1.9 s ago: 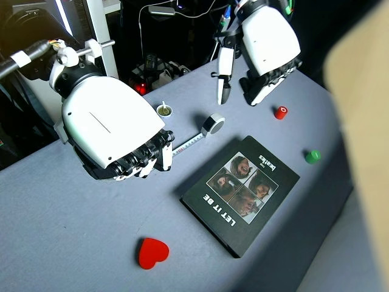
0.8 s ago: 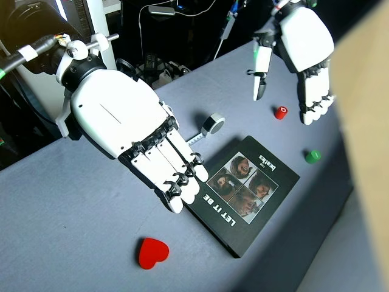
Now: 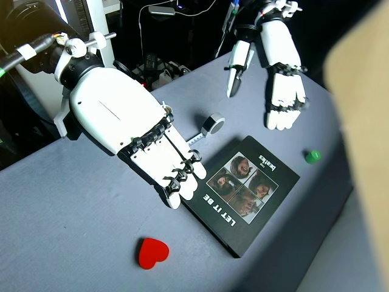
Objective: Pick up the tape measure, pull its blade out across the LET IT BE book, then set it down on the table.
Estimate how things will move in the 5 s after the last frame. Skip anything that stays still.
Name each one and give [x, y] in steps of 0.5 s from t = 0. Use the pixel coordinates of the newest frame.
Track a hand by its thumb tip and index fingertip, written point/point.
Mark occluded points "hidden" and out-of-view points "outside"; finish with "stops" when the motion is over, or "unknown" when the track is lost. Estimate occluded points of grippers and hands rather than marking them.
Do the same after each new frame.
silver tape measure: [213, 125] [213, 125] [213, 125] [212, 125] [212, 125] [213, 124] [218, 122] [238, 119] [267, 117] [277, 116] [276, 117]
left robot hand: [168, 123]/[203, 176] [168, 123]/[205, 172] [168, 123]/[204, 172] [169, 123]/[205, 171] [169, 123]/[206, 170] [170, 123]/[207, 169] [170, 123]/[207, 168] [197, 122]/[229, 165] [244, 120]/[266, 161] [263, 122]/[283, 156] [252, 134]/[276, 165]
right robot hand: [230, 97]/[270, 128] [207, 96]/[236, 126] [201, 106]/[224, 134] [202, 109]/[223, 137] [203, 112]/[222, 139] [205, 115]/[222, 140] [209, 119]/[220, 134] [228, 118]/[238, 131] [257, 114]/[268, 131] [267, 113]/[279, 131] [266, 114]/[279, 131]

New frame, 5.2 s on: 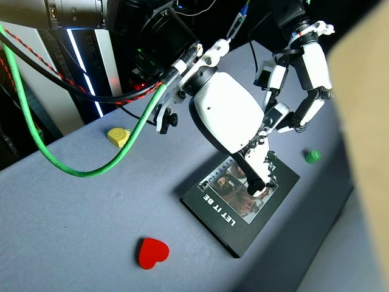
left robot hand: [244, 140]/[270, 172] [240, 145]/[265, 175] [236, 150]/[259, 178] [233, 154]/[254, 181] [233, 154]/[254, 181] [232, 158]/[243, 174] [229, 162]/[235, 172] [229, 161]/[240, 175] [229, 161]/[246, 179] [228, 160]/[249, 182] [227, 160]/[248, 181]

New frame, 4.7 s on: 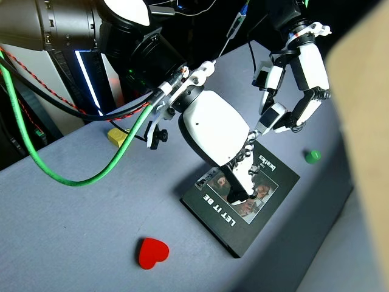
left robot hand: [227, 160]/[247, 181] [227, 160]/[249, 181] [227, 162]/[235, 172] [221, 170]/[227, 179] [215, 178]/[219, 186] [208, 189]/[212, 198] [203, 202]/[207, 211] [198, 216]/[202, 225] [192, 230]/[197, 239] [187, 240]/[193, 250] [185, 239]/[199, 250]

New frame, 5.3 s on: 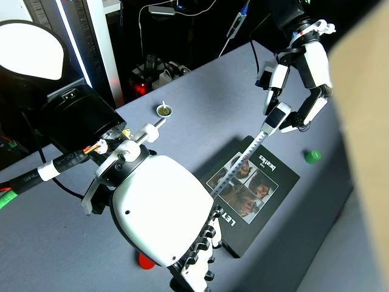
silver tape measure: [277, 118] [280, 122] [284, 127] [288, 131] [286, 131] [285, 132] [285, 132] [282, 123] [265, 114] [247, 109] [240, 112]
left robot hand: [185, 233]/[210, 246] [189, 210]/[222, 225] [193, 187]/[234, 203] [198, 164]/[247, 181] [198, 161]/[246, 180] [197, 159]/[245, 179] [197, 159]/[243, 179] [197, 159]/[242, 179] [197, 159]/[241, 178] stops
right robot hand: [266, 114]/[281, 131] [270, 118]/[285, 134] [275, 122]/[289, 137] [279, 127]/[293, 141] [277, 127]/[291, 140] [276, 127]/[290, 140] [276, 128]/[290, 140] [273, 118]/[287, 132] [256, 110]/[270, 124] [238, 105]/[251, 118] [232, 108]/[245, 121]

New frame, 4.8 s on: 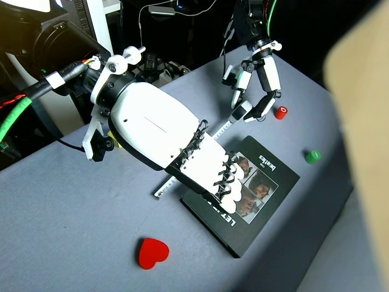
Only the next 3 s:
silver tape measure: [241, 111] [239, 113] [241, 127] stops
left robot hand: [196, 158]/[241, 176] [196, 158]/[241, 176] [196, 158]/[239, 177] [191, 155]/[218, 174] [185, 152]/[197, 170] [187, 148]/[198, 166] [187, 146]/[198, 163]
right robot hand: [233, 108]/[246, 120] [231, 109]/[244, 121] [241, 111]/[264, 131] [267, 113]/[292, 123] [294, 115]/[320, 114] [247, 116]/[267, 114] [219, 116]/[235, 114]

